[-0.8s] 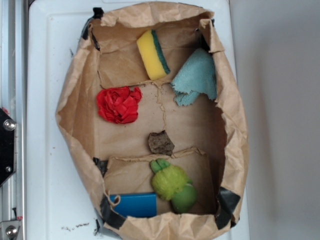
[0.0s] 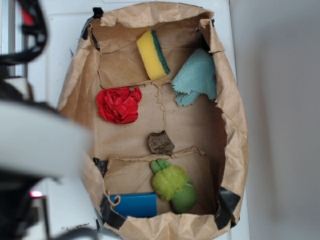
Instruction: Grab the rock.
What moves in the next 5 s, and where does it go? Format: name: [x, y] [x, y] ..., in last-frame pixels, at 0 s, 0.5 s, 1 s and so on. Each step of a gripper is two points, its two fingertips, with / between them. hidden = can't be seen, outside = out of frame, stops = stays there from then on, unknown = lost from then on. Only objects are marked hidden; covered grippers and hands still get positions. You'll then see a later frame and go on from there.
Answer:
black robot gripper: outside outside outside [156, 95]/[152, 167] [156, 95]/[152, 167] [162, 98]/[152, 167] [168, 101]/[151, 167] [168, 108]/[150, 169] [166, 116]/[149, 171] [164, 123]/[151, 164] [163, 129]/[153, 157]

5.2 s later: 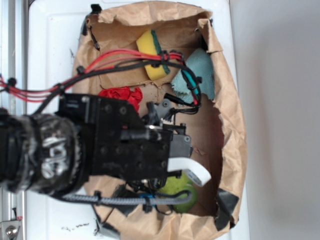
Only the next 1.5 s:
black robot gripper: [162, 131]/[154, 155] [161, 121]/[152, 148] [156, 113]/[149, 141] [150, 106]/[147, 135]

